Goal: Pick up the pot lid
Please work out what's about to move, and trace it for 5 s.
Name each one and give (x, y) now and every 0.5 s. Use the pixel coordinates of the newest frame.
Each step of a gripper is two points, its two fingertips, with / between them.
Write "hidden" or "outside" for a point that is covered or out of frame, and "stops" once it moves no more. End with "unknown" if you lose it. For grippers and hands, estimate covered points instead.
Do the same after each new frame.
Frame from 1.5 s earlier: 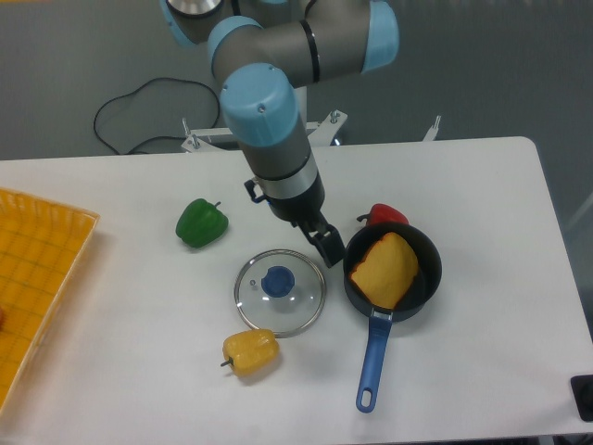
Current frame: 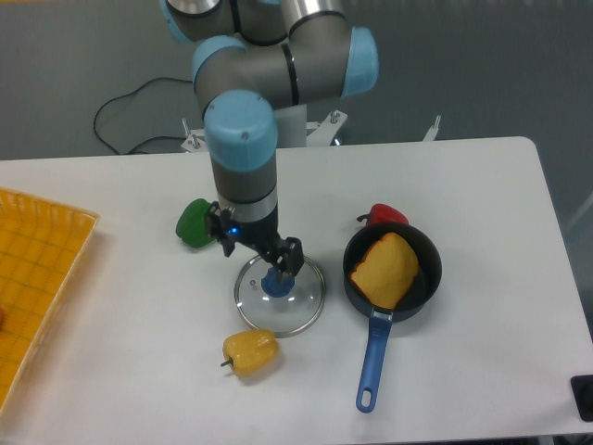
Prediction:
glass pot lid with blue knob: (280, 292) (280, 292) (280, 292) (280, 292) (280, 292) (280, 293) (281, 294) (282, 295) (274, 286) (258, 274) (255, 263)
gripper: (281, 276)/(233, 252) (279, 295)/(242, 265) (300, 305)/(264, 274) (310, 306)/(274, 277) (304, 303)/(268, 275) (299, 297)/(263, 270) (297, 298)/(265, 276) (287, 293)/(274, 284) (278, 285)/(268, 277) (261, 271)/(251, 262) (255, 258)/(246, 248)

